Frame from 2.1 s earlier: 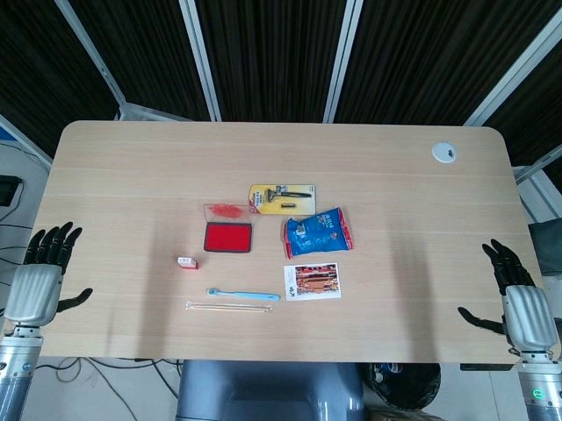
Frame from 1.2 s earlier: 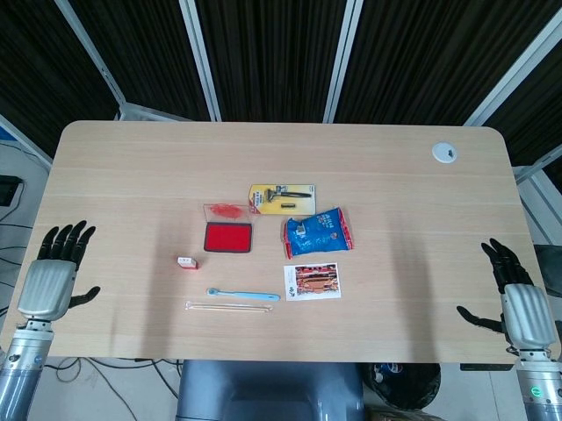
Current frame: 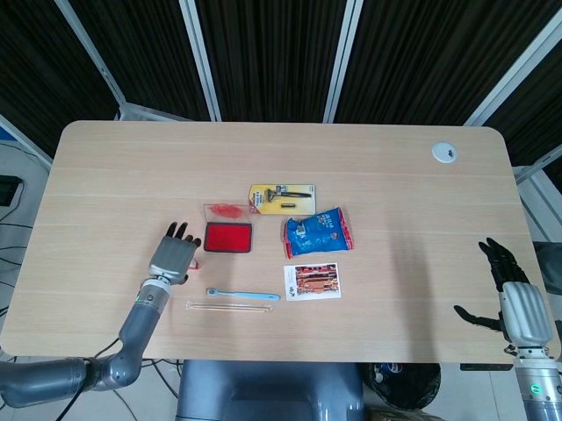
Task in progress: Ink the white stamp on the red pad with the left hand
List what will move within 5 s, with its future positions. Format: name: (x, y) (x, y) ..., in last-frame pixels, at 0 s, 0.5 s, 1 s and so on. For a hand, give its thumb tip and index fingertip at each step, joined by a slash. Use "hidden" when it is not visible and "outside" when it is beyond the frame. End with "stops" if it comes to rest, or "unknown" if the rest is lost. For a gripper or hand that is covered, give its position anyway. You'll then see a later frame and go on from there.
white stamp with red base: (187, 262) (187, 262) (187, 262) (187, 262) (188, 261) (198, 247) (212, 236) hidden hidden hidden hidden
left robot hand: (186, 275)/(199, 243) (187, 270)/(200, 246) (184, 267)/(196, 246) (184, 266)/(195, 248) (185, 265)/(195, 248) (195, 251)/(206, 233) (211, 240)/(223, 224) (217, 239)/(228, 224) stops

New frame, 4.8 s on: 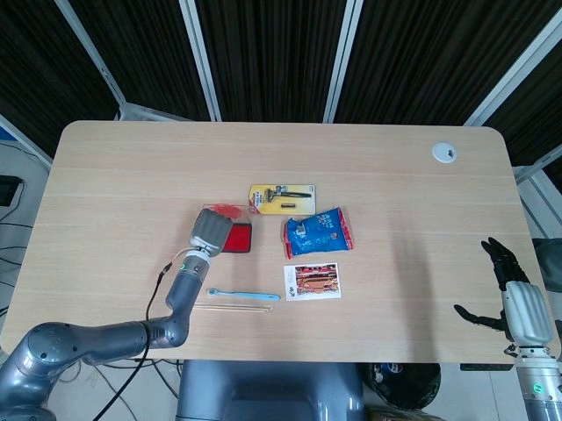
left robot hand: (219, 241)/(228, 226) (217, 240)/(228, 225) (216, 242)/(226, 227) (216, 242)/(226, 228) (215, 239)/(226, 225) (207, 241)/(219, 227) (194, 257)/(204, 243) (189, 263)/(200, 249) (187, 265)/(198, 250) (184, 265)/(196, 250) (182, 266)/(197, 249)

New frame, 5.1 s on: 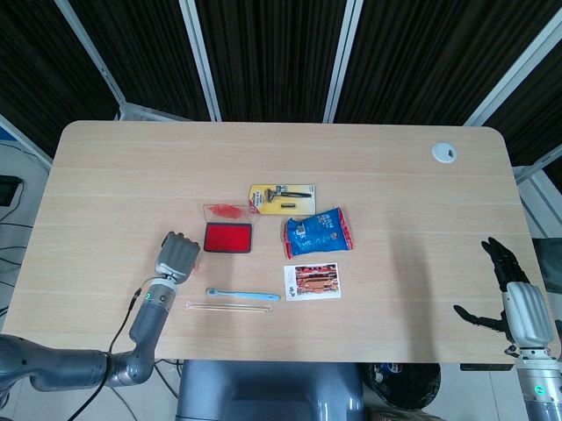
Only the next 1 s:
left robot hand: (182, 266)/(197, 248) (178, 268)/(197, 236) (159, 269)/(177, 215)

